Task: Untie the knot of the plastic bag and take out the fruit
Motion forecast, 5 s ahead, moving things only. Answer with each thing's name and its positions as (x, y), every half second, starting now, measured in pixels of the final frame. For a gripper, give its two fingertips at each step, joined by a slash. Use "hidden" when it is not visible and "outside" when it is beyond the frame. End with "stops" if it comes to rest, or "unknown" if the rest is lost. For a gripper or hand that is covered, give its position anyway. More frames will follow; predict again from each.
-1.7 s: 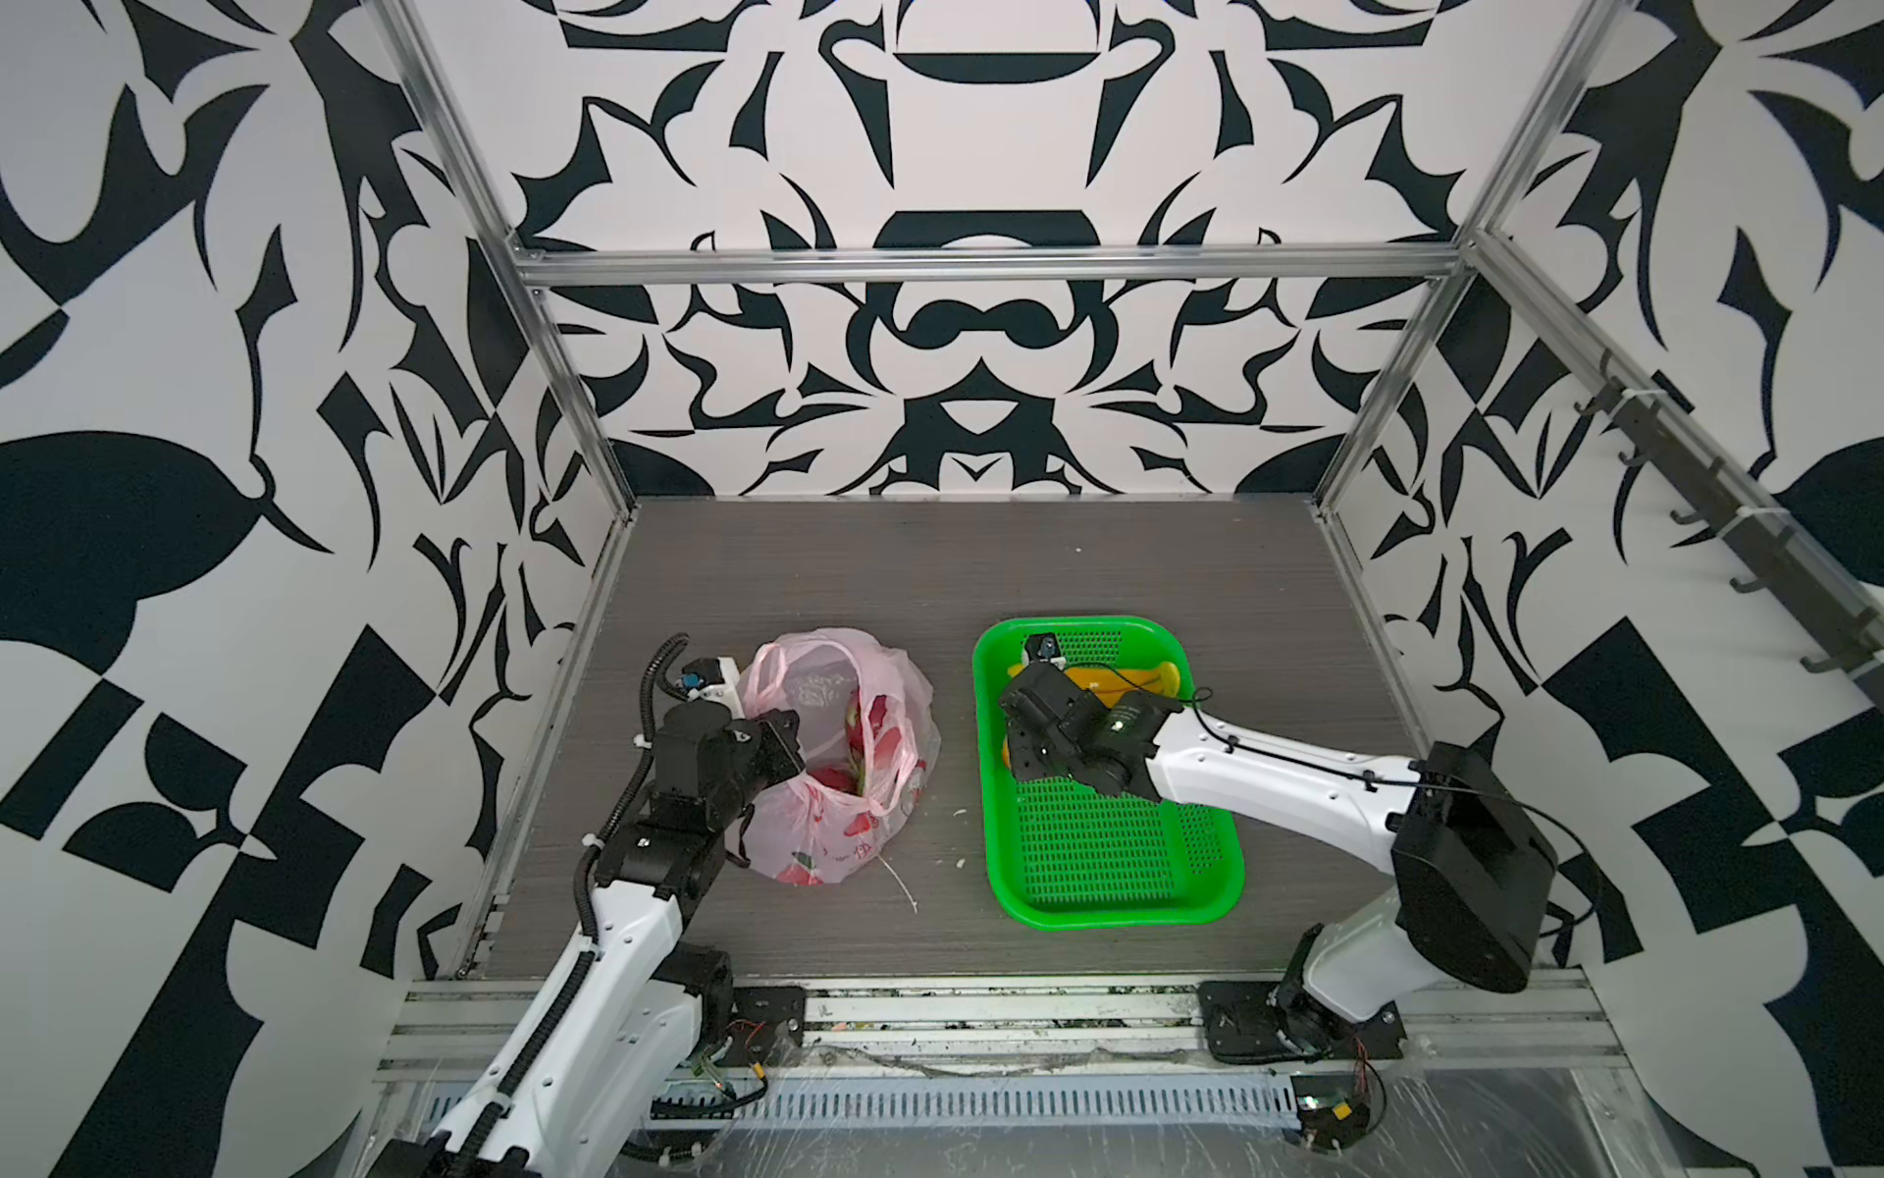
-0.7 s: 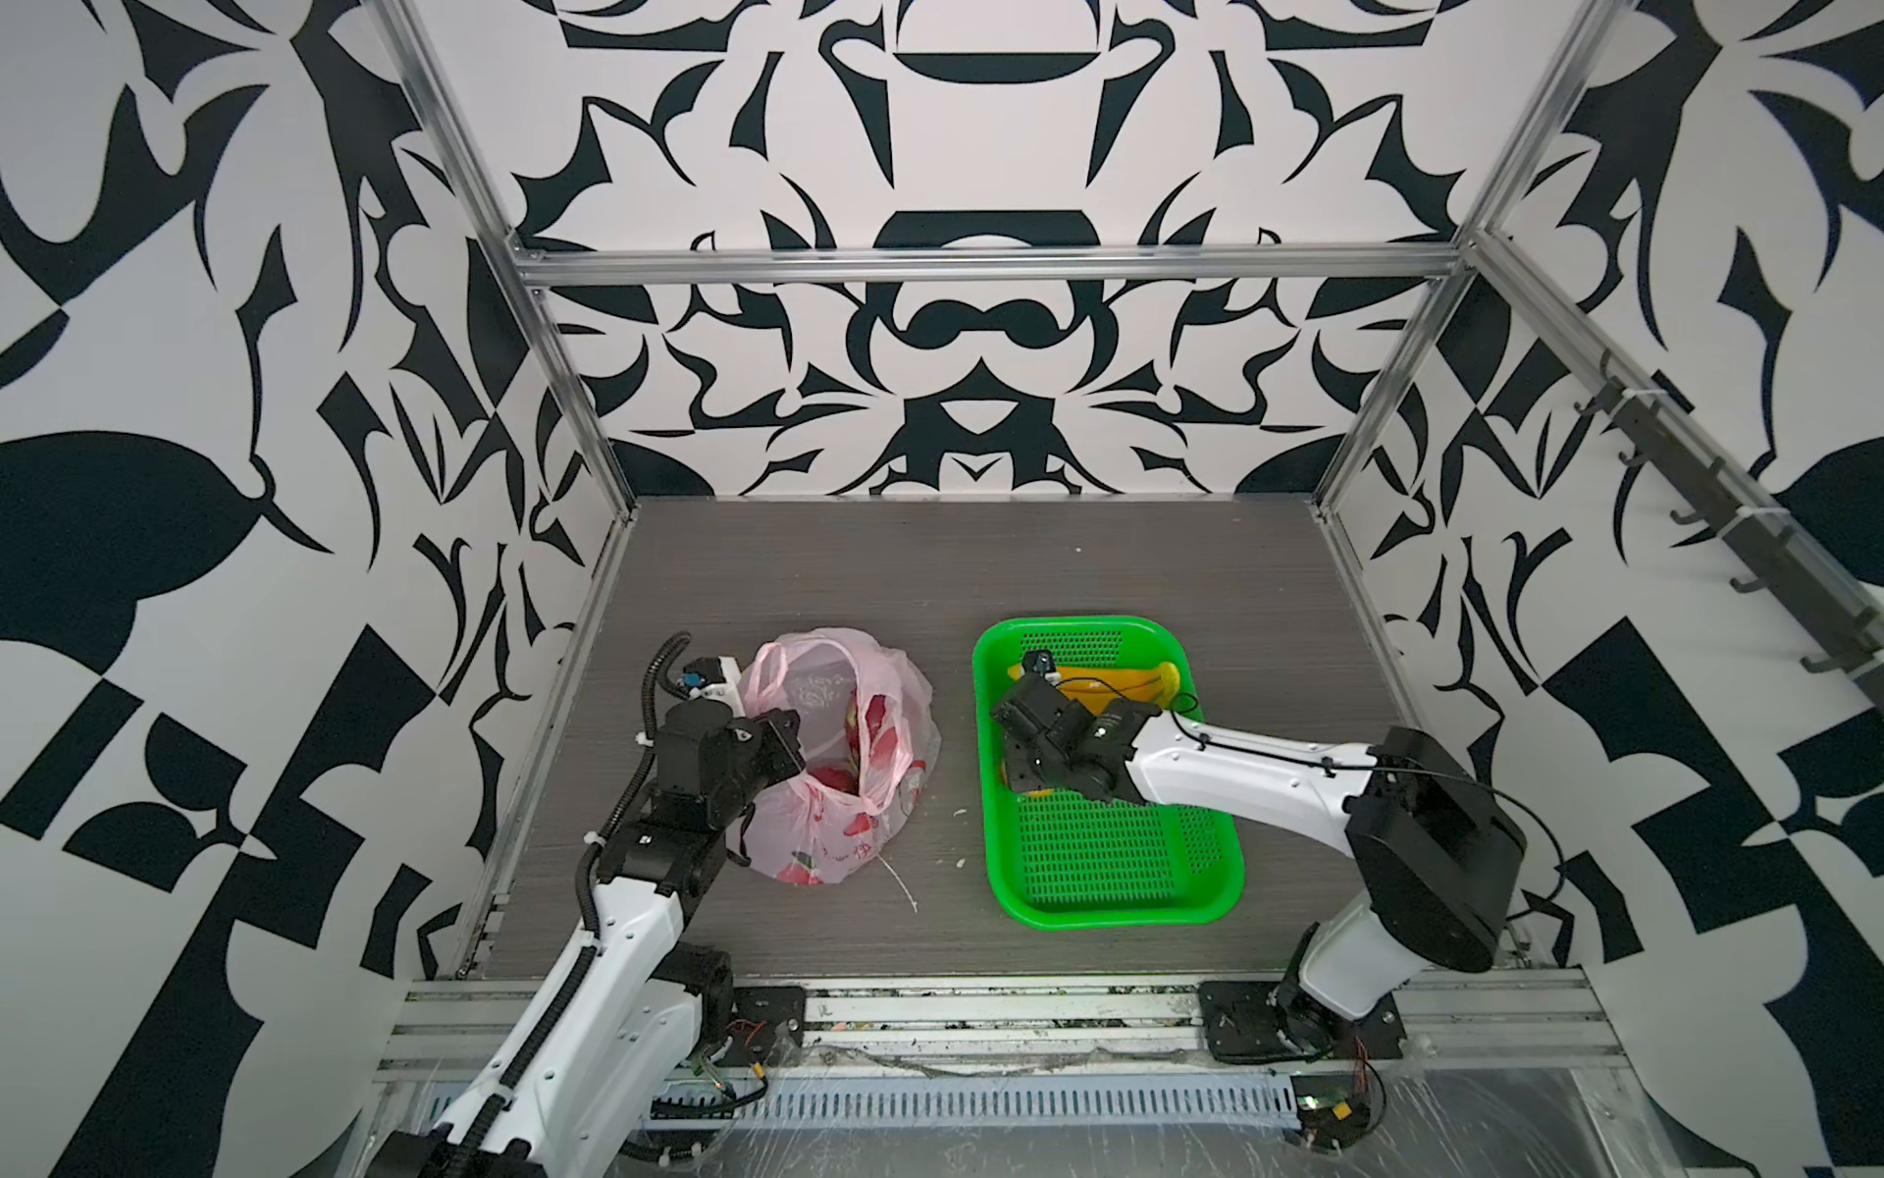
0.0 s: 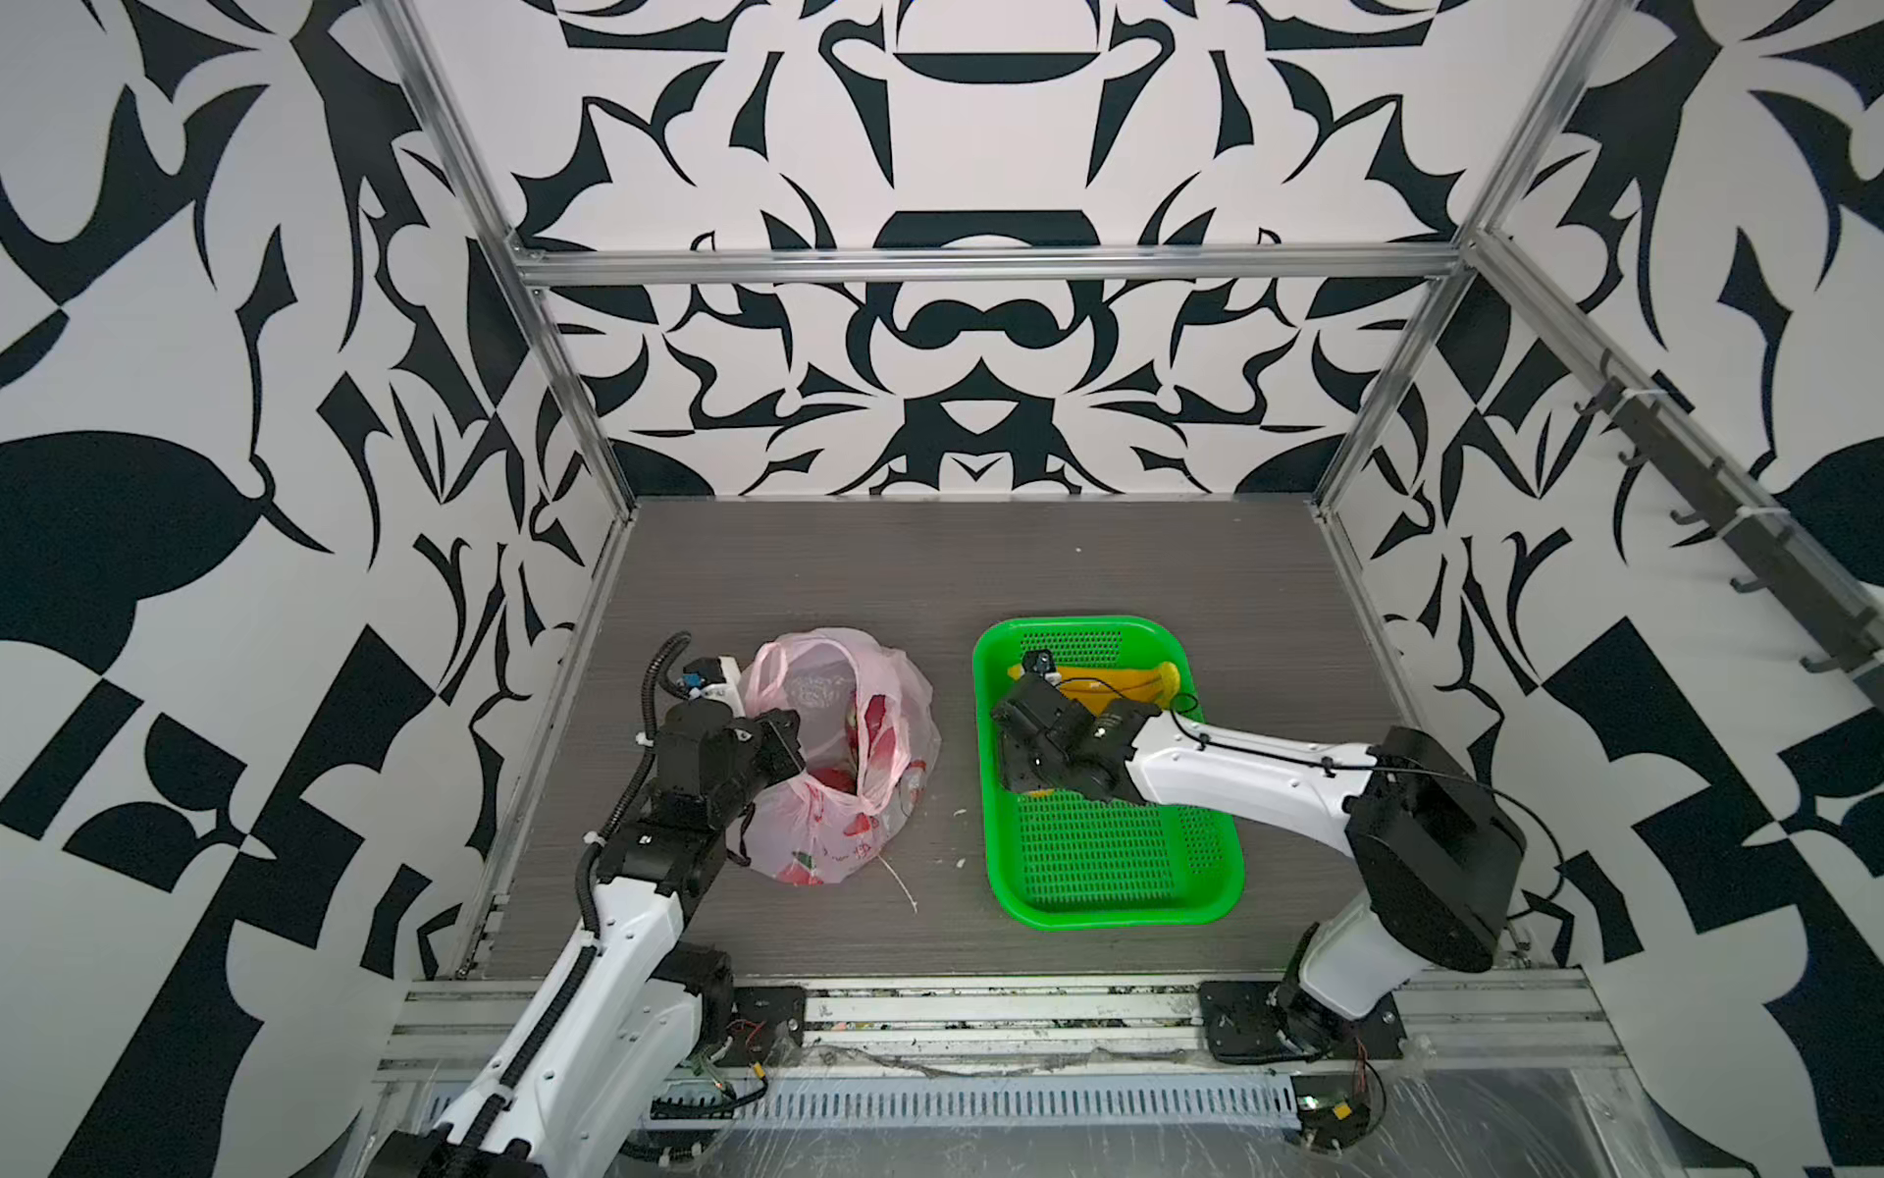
pink plastic bag: (839, 757) (839, 757) (841, 748) (847, 731) (854, 716) (839, 747) (830, 763) stops
robot's left gripper: (795, 716)/(796, 715) (796, 716)/(797, 715) (800, 706)/(802, 706) (821, 673)/(822, 673) (829, 664)/(830, 664) (801, 693)/(802, 692) (784, 726)/(785, 726) (786, 751)/(787, 750) (788, 767)/(789, 766) (776, 772)/(777, 771) (770, 780)/(771, 779)
robot's right gripper: (1006, 757)/(1053, 751) (1005, 760)/(1056, 753) (1009, 756)/(1060, 748) (1008, 730)/(1059, 723) (960, 644)/(1009, 631) (834, 680)/(870, 648) (805, 734)/(827, 708) (829, 788)/(851, 761) (845, 821)/(870, 788) (829, 813)/(850, 774) (815, 807)/(839, 758)

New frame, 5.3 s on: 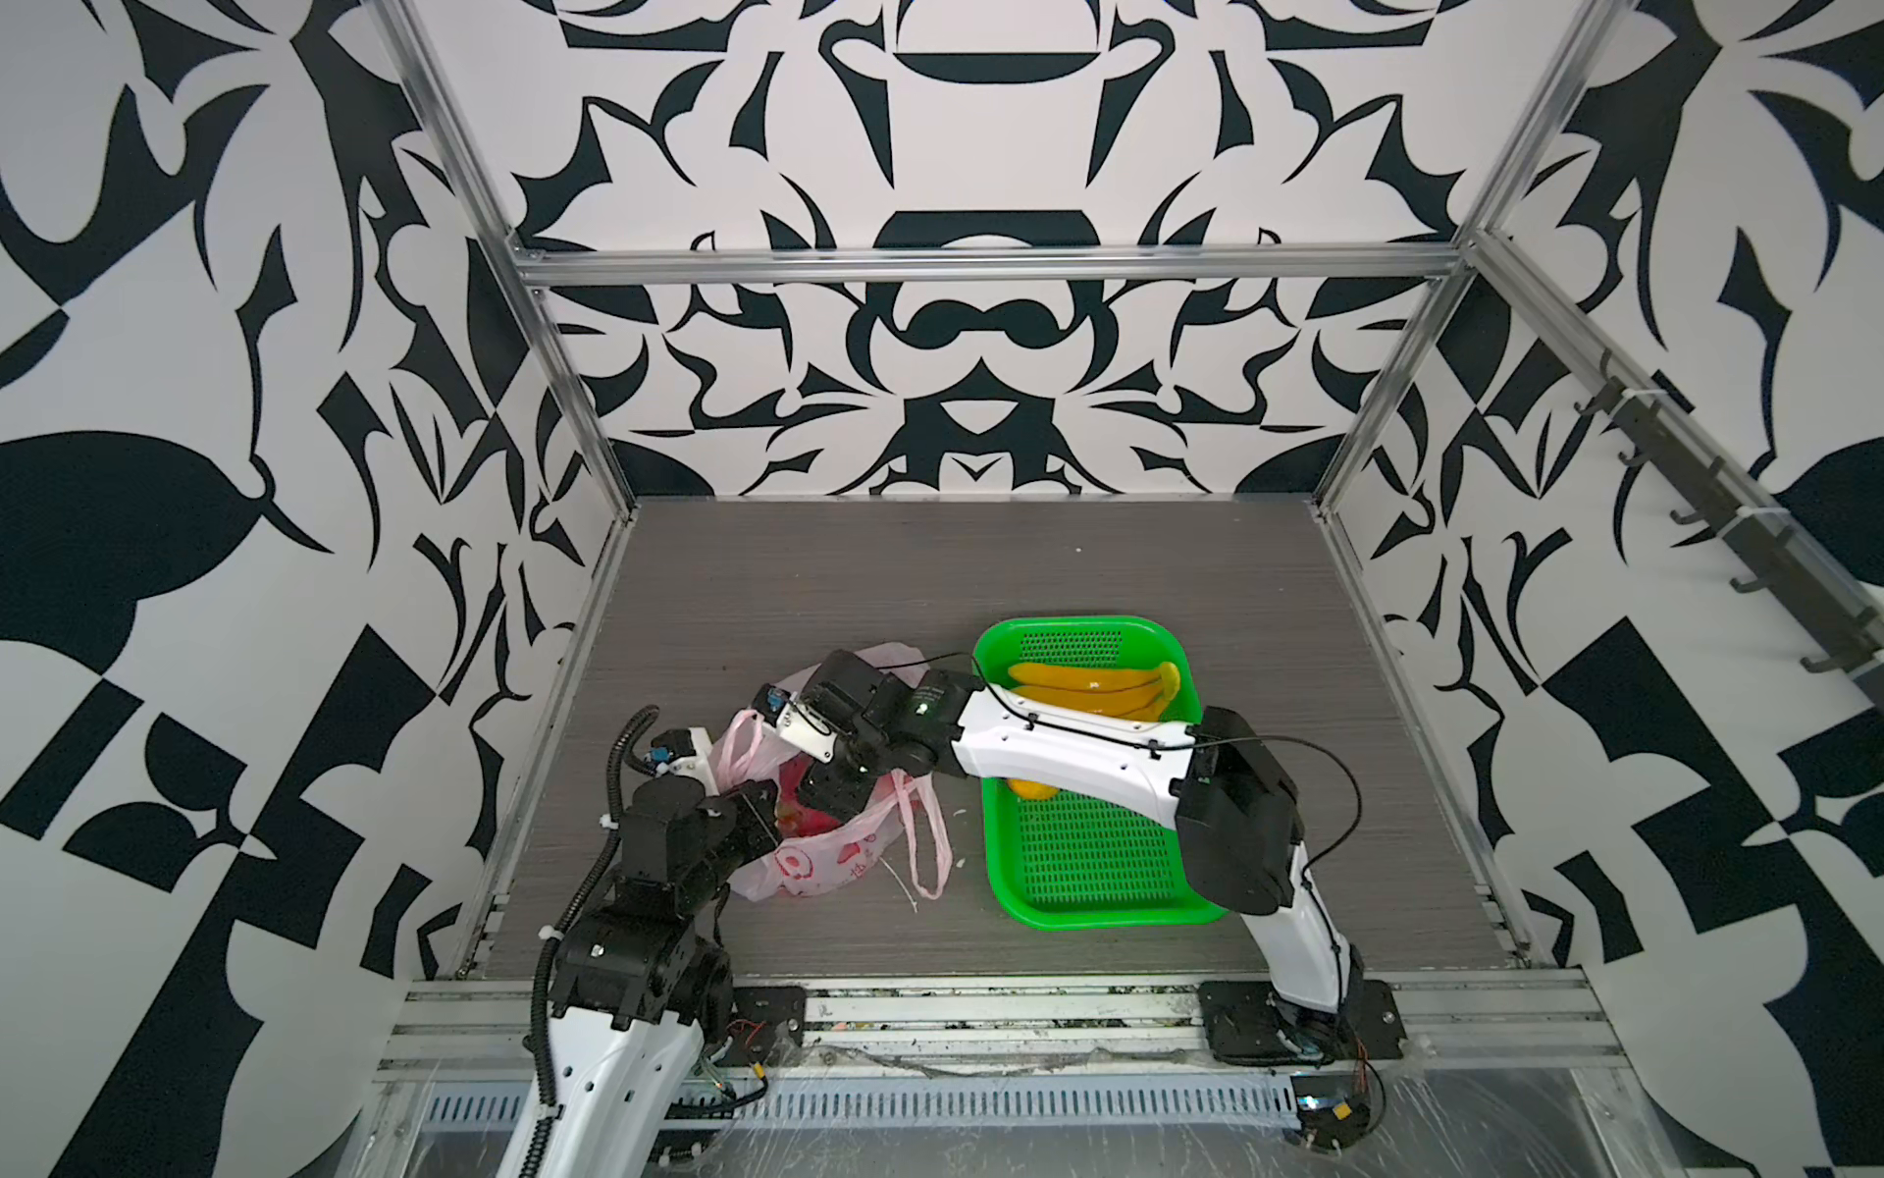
red dragon fruit: (810, 795) (810, 798) (810, 798) (810, 798) (810, 797) (810, 795) (810, 789) (813, 783) (815, 772) (818, 745) (815, 742)
robot's left gripper: (772, 787)/(774, 787) (776, 791)/(777, 791) (776, 792)/(777, 792) (774, 792)/(775, 791) (773, 789)/(774, 789) (773, 783)/(774, 782) (773, 780)/(775, 779) (774, 777)/(775, 777) (774, 773)/(776, 773) (772, 752)/(773, 751) (765, 746)/(767, 746)
robot's right gripper: (800, 801)/(824, 751) (795, 821)/(824, 754) (794, 826)/(820, 751) (793, 824)/(815, 748) (786, 818)/(808, 743) (787, 806)/(807, 742) (791, 796)/(818, 741) (789, 781)/(823, 732) (792, 768)/(830, 725) (788, 744)/(829, 704) (790, 739)/(831, 699)

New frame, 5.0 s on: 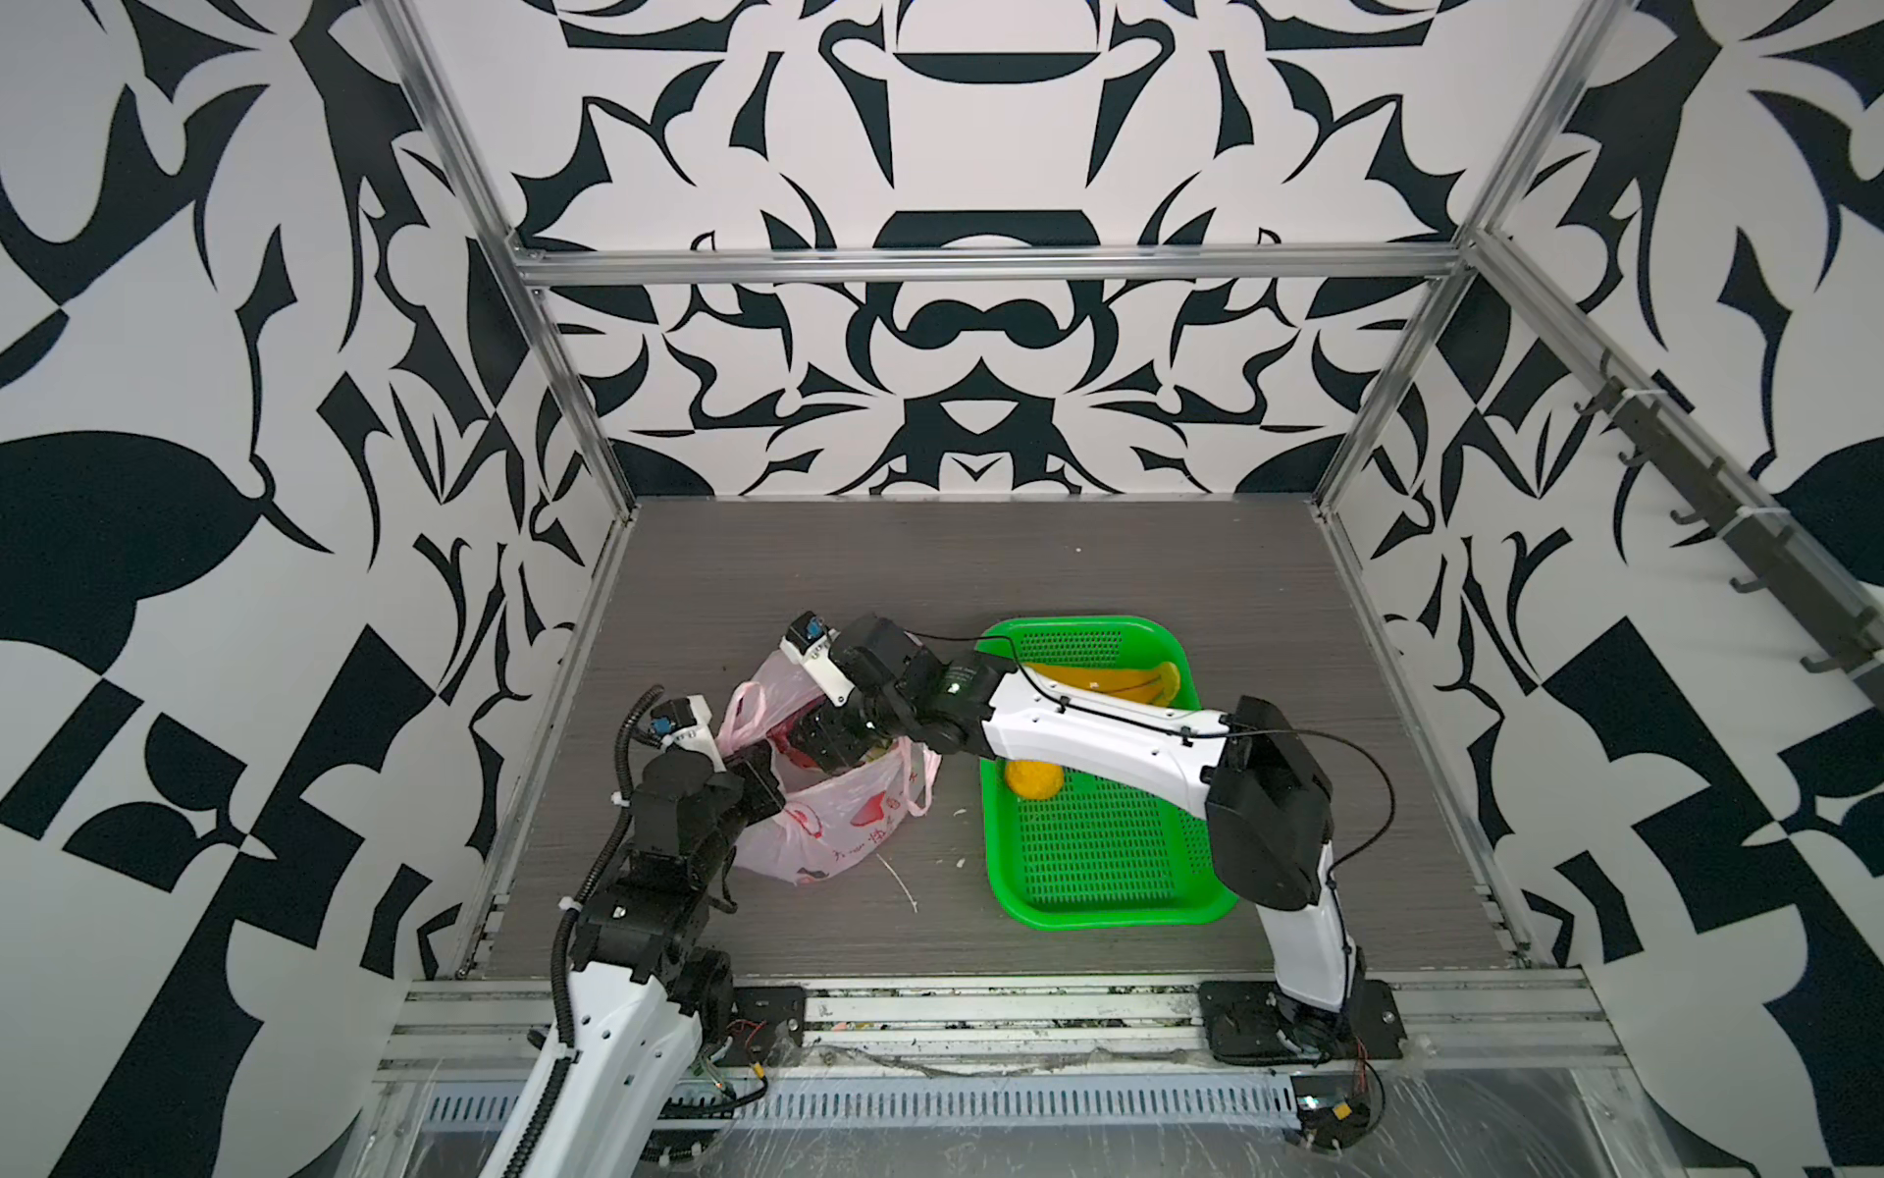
red dragon fruit: (815, 742) (813, 743) (813, 734) (812, 722) (810, 707) (800, 682) (789, 659) (774, 624) (765, 595) (765, 571) (856, 566)
robot's left gripper: (765, 746)/(767, 746) (762, 728)/(763, 727) (761, 704)/(763, 704) (763, 702)/(764, 701) (758, 700)/(764, 698) (761, 704)/(764, 703) stops
robot's right gripper: (790, 739)/(831, 699) (798, 754)/(836, 712) (803, 764)/(838, 719) (800, 743)/(837, 696) (793, 720)/(833, 675) (781, 693)/(824, 652) (764, 672)/(807, 634) (752, 632)/(798, 597) (737, 598)/(784, 565) (739, 574)/(788, 541) (821, 573)/(873, 542)

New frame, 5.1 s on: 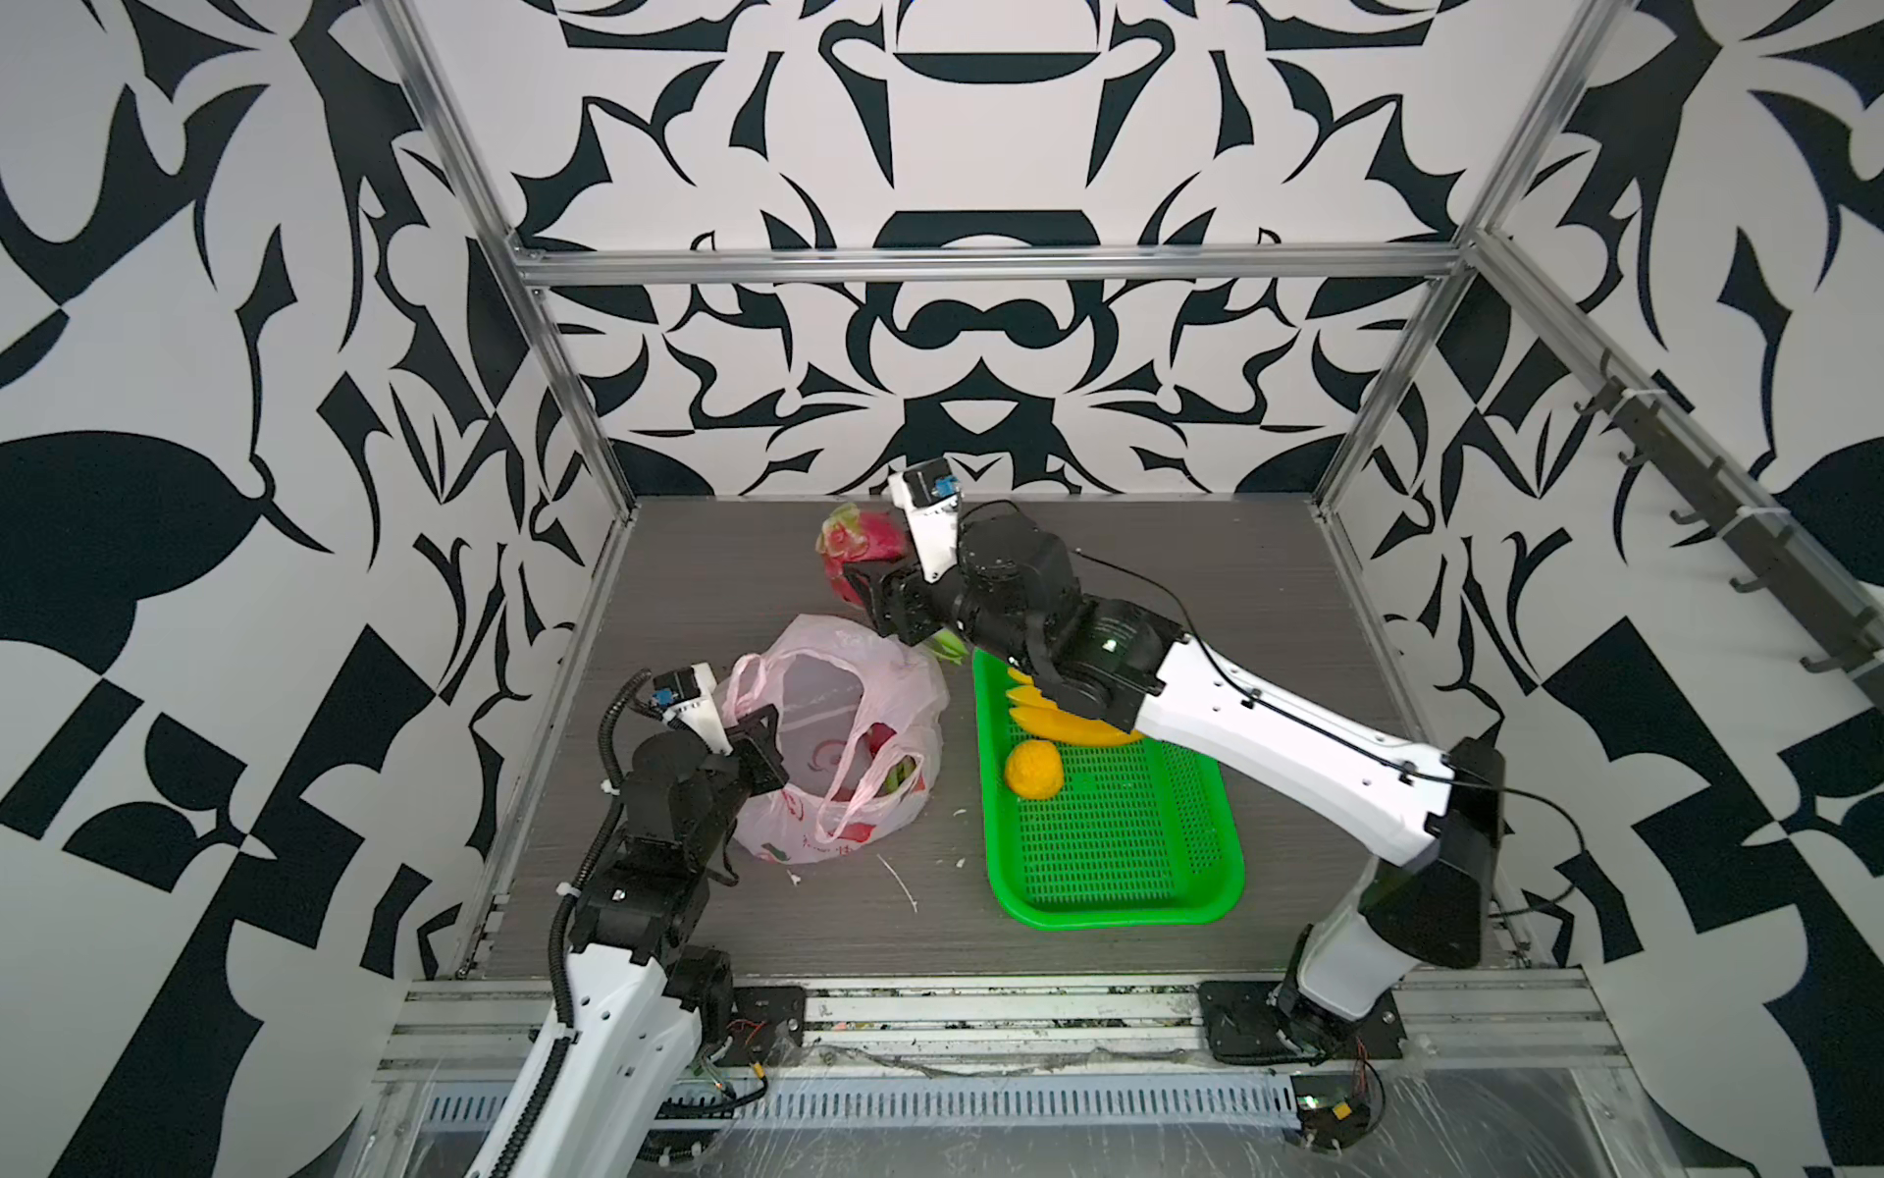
red dragon fruit: (874, 565) (1010, 592) (1086, 648) (1112, 706) (1132, 754) (1140, 780) (1142, 795) stops
red dragon fruit: (877, 760) (874, 766) (871, 780) (864, 790) stops
robot's right gripper: (846, 567)/(902, 538) (980, 594)/(1042, 576) (1060, 652)/(1124, 647) (1088, 706)/(1152, 710) (1114, 744)/(1175, 755) (1119, 765)/(1178, 778) stops

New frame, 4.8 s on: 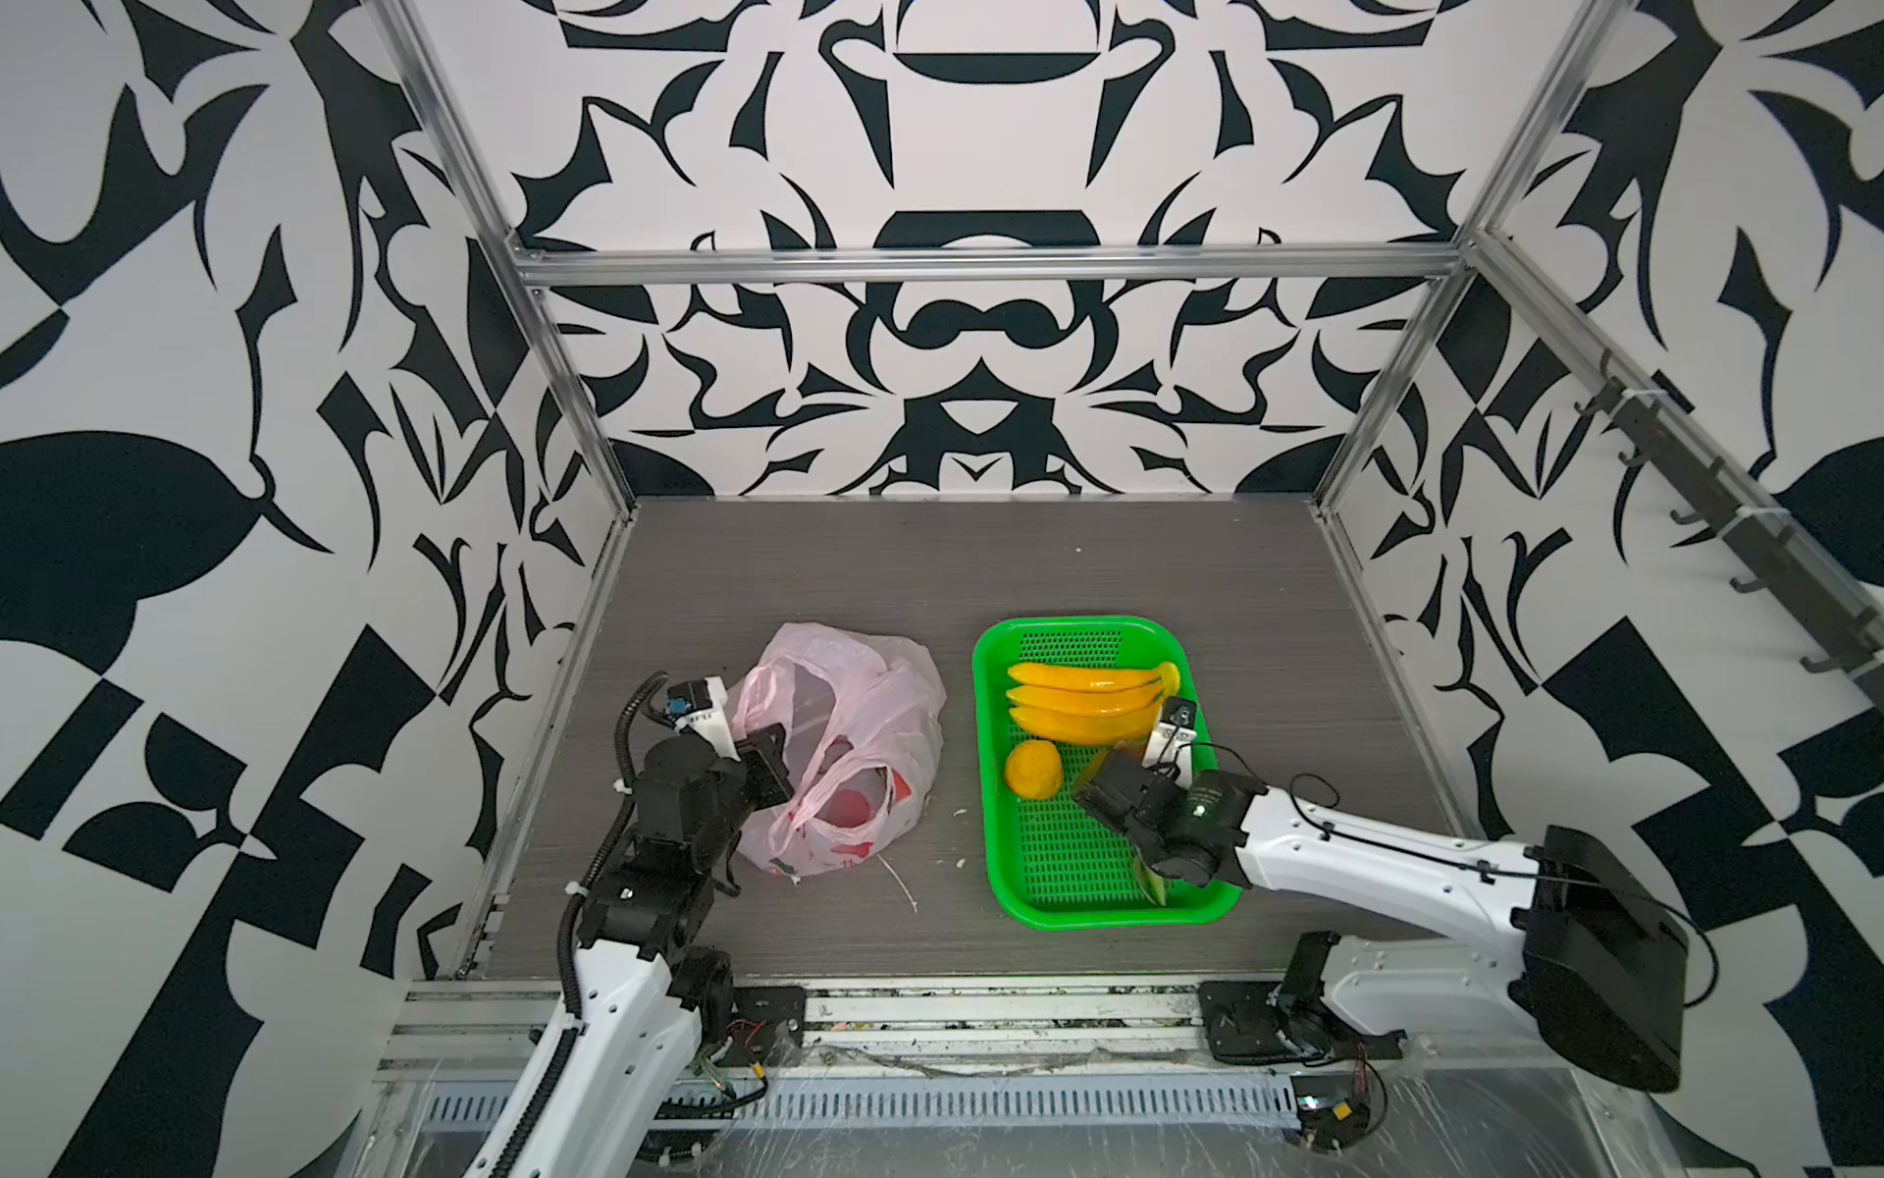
robot's left gripper: (781, 729)/(782, 729) (780, 729)/(781, 728) (778, 729)/(780, 728) (782, 729)/(783, 729) (782, 728)/(784, 728) (789, 727)/(790, 726) (796, 729)/(798, 728) (802, 735)/(803, 734) (806, 740)/(807, 740) stops
robot's right gripper: (1109, 775)/(1181, 794) (1104, 771)/(1184, 791) (1102, 758)/(1182, 776) (1066, 723)/(1147, 726) (957, 703)/(1031, 679) (829, 717)/(884, 684) (798, 712)/(816, 703) (810, 716)/(830, 708) (846, 697)/(873, 688) (847, 695)/(897, 680) (848, 705)/(912, 687)

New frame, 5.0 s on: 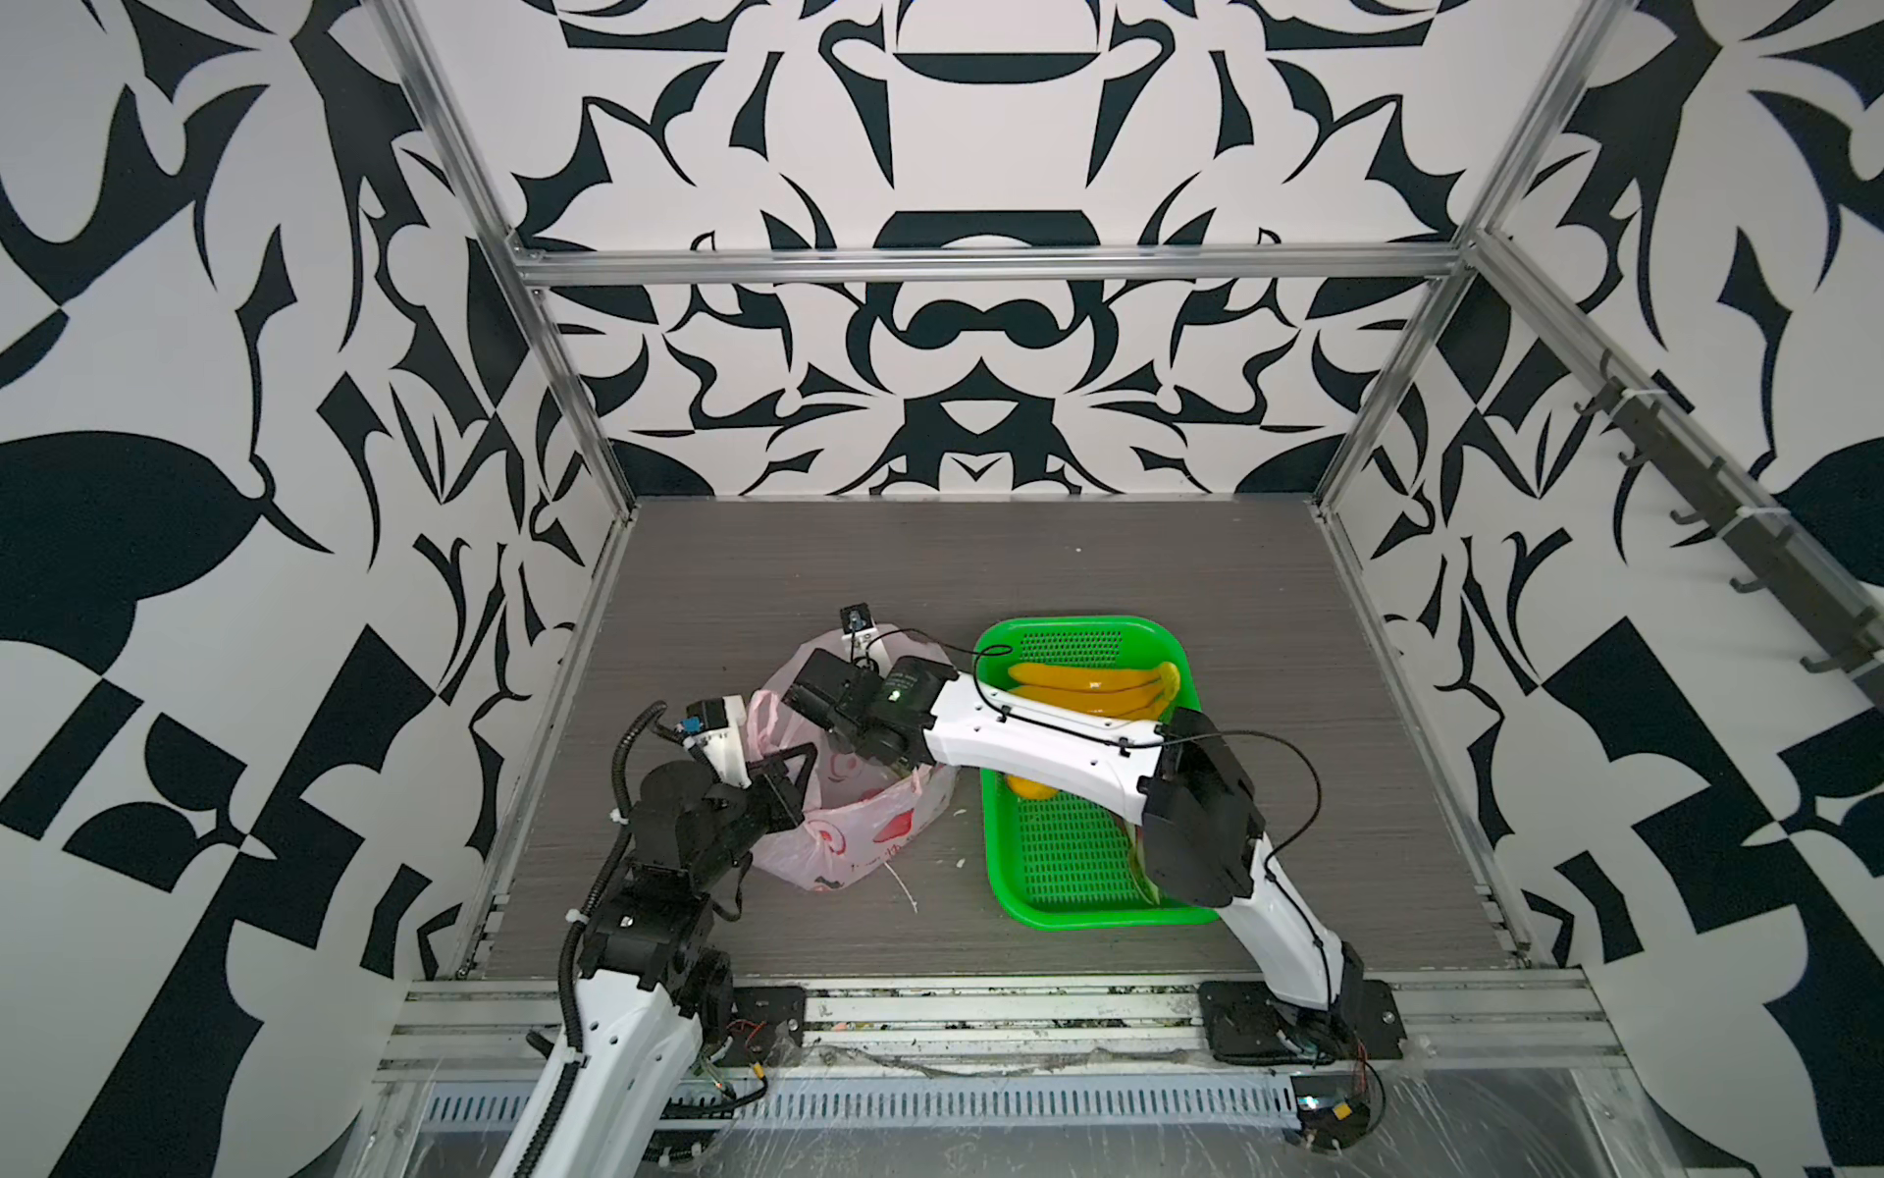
robot's right gripper: (847, 704)/(911, 686) (846, 704)/(917, 686) (849, 702)/(921, 686) (849, 697)/(921, 684) (850, 705)/(921, 693) (854, 712)/(923, 700) (858, 712)/(916, 703) (857, 712)/(914, 703) (842, 723)/(899, 708) (841, 738)/(898, 720) (835, 749)/(891, 727)

